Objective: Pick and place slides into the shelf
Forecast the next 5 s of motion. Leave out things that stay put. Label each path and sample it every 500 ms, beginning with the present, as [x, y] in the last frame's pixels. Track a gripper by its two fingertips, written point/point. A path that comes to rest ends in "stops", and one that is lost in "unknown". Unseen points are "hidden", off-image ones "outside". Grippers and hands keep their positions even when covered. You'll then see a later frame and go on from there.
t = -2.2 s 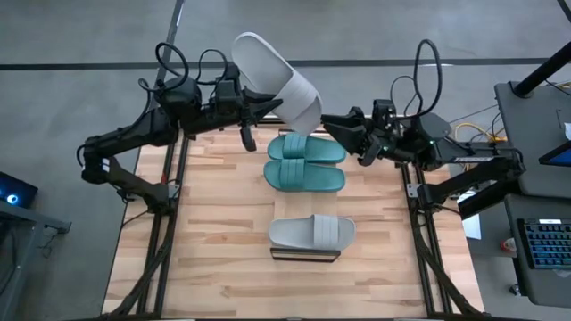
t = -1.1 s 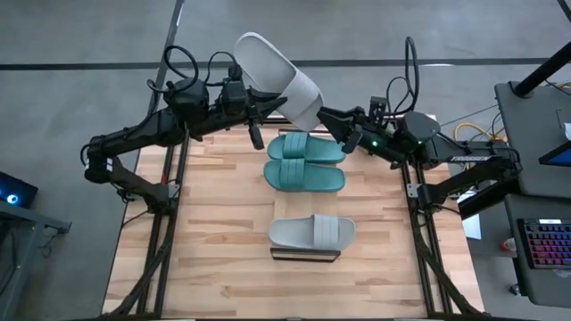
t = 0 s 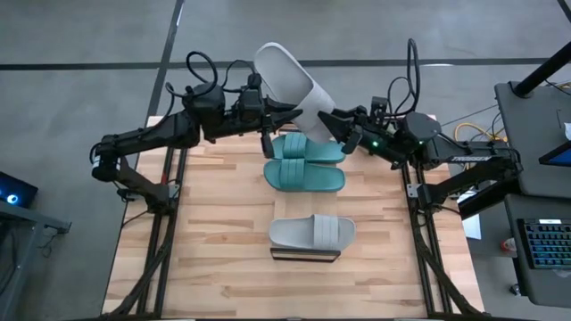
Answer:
light grey slide sandal: [295, 93] [296, 93] [297, 95] [305, 94] [312, 93] [319, 93] [323, 123] [325, 144] [327, 162] [322, 182] [315, 194]
robot's left gripper: [301, 110]/[301, 110] [301, 112]/[301, 112] [301, 114]/[301, 114] [301, 112]/[303, 124] [295, 100]/[298, 126] [261, 89]/[269, 112] [242, 95]/[249, 117] [248, 99]/[255, 121] [245, 98]/[252, 120] [246, 98]/[253, 120] [252, 101]/[259, 123]
robot's right gripper: [318, 111]/[321, 107] [319, 110]/[320, 108] [319, 110]/[319, 110] [319, 110]/[319, 110] [324, 109]/[324, 109] [338, 111]/[338, 111] [345, 133]/[345, 133] [345, 150]/[345, 150] [344, 165]/[344, 165] [338, 185]/[338, 185] [330, 193]/[330, 193]

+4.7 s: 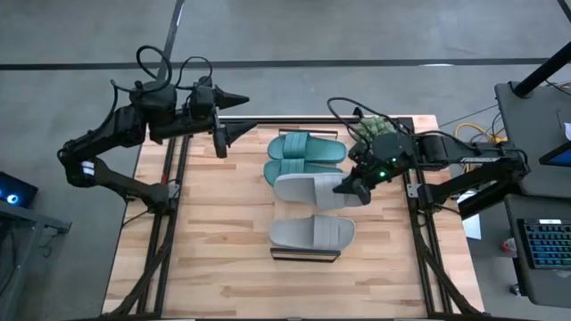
light grey slide sandal: [319, 190] [311, 196] [315, 195] [317, 195] [316, 197] [316, 202] [316, 206] [317, 208] [318, 209] [320, 208] [322, 204]
robot's right gripper: [333, 190]/[333, 190] [326, 193]/[326, 193] [332, 192]/[332, 192] [333, 196]/[333, 196] [333, 192]/[333, 192] [332, 200]/[332, 200] [335, 205]/[335, 205] [337, 206]/[337, 206] [336, 205]/[336, 205] [335, 203]/[336, 203] [336, 195]/[336, 195]

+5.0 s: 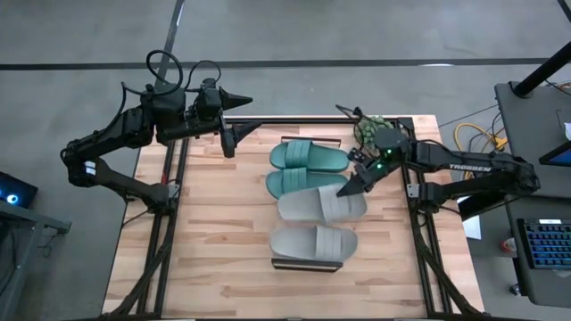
light grey slide sandal: [322, 204] [340, 202] [354, 202] [360, 207] [345, 212] [332, 212] [318, 214] [312, 214] stops
light grey slide sandal: [314, 243] [314, 243] [314, 243] [314, 243] [311, 245] [305, 246] [299, 247] [294, 248] stops
teal slide sandal: [307, 185] [307, 185] [307, 185] [307, 185] [306, 186] [303, 186] [298, 185] stops
black-framed wooden shelf: [309, 204] [309, 204] [309, 204] [309, 204] [307, 204] [304, 205] [301, 206] stops
robot's right gripper: [336, 195]/[336, 195] [352, 194]/[352, 194] [366, 195]/[366, 195] [371, 202]/[371, 202] [357, 205]/[357, 205] [344, 201]/[344, 201] [330, 204]/[330, 204] [323, 205]/[323, 205] [323, 207]/[324, 208] [326, 217]/[329, 219] [330, 216]/[334, 219]

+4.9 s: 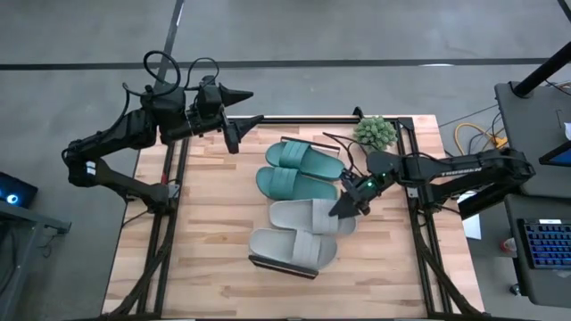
robot's right gripper: [329, 216]/[333, 219] [335, 215]/[340, 216] [353, 207]/[359, 204] [365, 205]/[365, 205] [361, 214]/[361, 214] [356, 218]/[356, 218] [352, 220]/[352, 220] [351, 221]/[351, 221] [352, 212]/[354, 211] [335, 206]/[340, 204] [327, 211]/[333, 209]

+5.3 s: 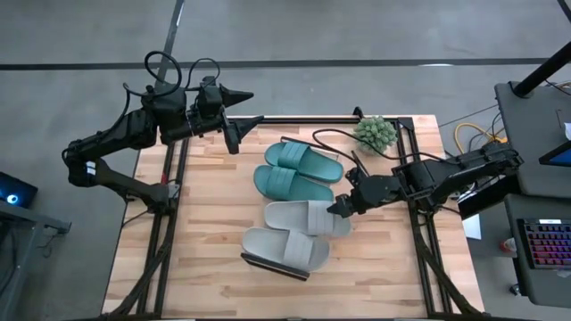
light grey slide sandal: [308, 218] [308, 218] [307, 216] [306, 215] [303, 214] [291, 216] [287, 217] [287, 218] stops
light grey slide sandal: [285, 249] [285, 249] [285, 249] [285, 249] [284, 249] [274, 250] [270, 249] [269, 249] [266, 249] stops
teal slide sandal: [293, 187] [293, 187] [293, 187] [293, 187] [291, 187] [286, 186] [284, 186] stops
black-framed wooden shelf: [293, 207] [293, 207] [293, 207] [293, 207] [292, 207] [287, 208] [283, 208] stops
robot's right gripper: [327, 210]/[333, 209] [325, 214]/[331, 211] [323, 213]/[327, 212] [325, 212]/[325, 212] [320, 203]/[320, 203] [307, 206]/[307, 206] [305, 212]/[305, 212] [309, 215]/[309, 215] [304, 222]/[304, 222] [302, 223]/[305, 223] [304, 222]/[311, 218]

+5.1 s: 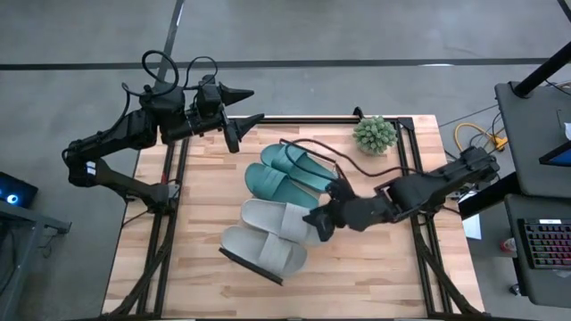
robot's left gripper: [253, 93]/[263, 113] [262, 114]/[263, 133] [241, 116]/[241, 117] [222, 137]/[222, 137] [207, 161]/[207, 161] [202, 159]/[202, 159] [212, 178]/[212, 178] [224, 184]/[224, 184] [223, 182]/[223, 182] stops
robot's right gripper: [303, 218]/[309, 213] [307, 203]/[307, 198] [321, 190]/[321, 190] [330, 178]/[330, 178] [329, 165]/[329, 165] [325, 165]/[325, 165] [323, 165]/[323, 165] [324, 176]/[324, 176] [343, 190]/[343, 190] [349, 173]/[349, 173] [359, 174]/[359, 174]

